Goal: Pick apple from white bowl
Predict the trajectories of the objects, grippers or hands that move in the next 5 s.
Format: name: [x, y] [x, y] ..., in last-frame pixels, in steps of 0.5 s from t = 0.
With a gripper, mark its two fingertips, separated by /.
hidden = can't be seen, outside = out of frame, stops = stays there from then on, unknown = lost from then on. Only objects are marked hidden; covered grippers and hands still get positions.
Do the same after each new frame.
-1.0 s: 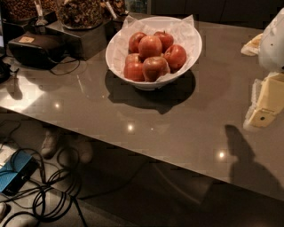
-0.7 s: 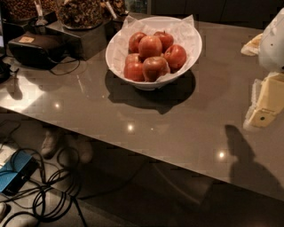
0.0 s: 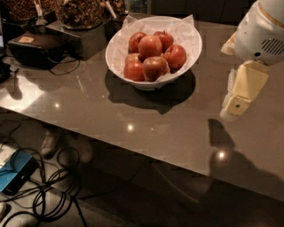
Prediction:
robot gripper: [227, 118]/[223, 50] [208, 107]/[208, 43] [195, 96]/[198, 37] [183, 86]/[190, 33] [171, 76]/[182, 28] [164, 76]/[175, 32] [157, 76]/[169, 36] [152, 75]/[163, 39] [149, 70]/[161, 37] [151, 73]/[163, 41] [153, 75]/[164, 45]

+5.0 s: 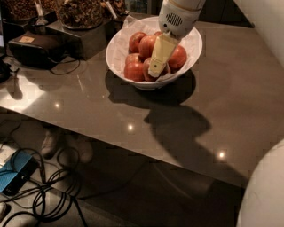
red apple: [155, 69] [155, 69] [155, 69] [155, 69] [155, 69] [155, 69] [155, 69] [153, 67] [150, 63] [146, 57] [141, 53]
robot gripper: [153, 75]/[164, 45] [153, 78]/[166, 49] [151, 79]/[164, 51] [149, 79]/[161, 53] [148, 78]/[160, 55] [149, 78]/[160, 58] [148, 78]/[159, 60] [147, 77]/[157, 59] [142, 72]/[154, 54] [139, 66]/[150, 48] [136, 63]/[146, 43]

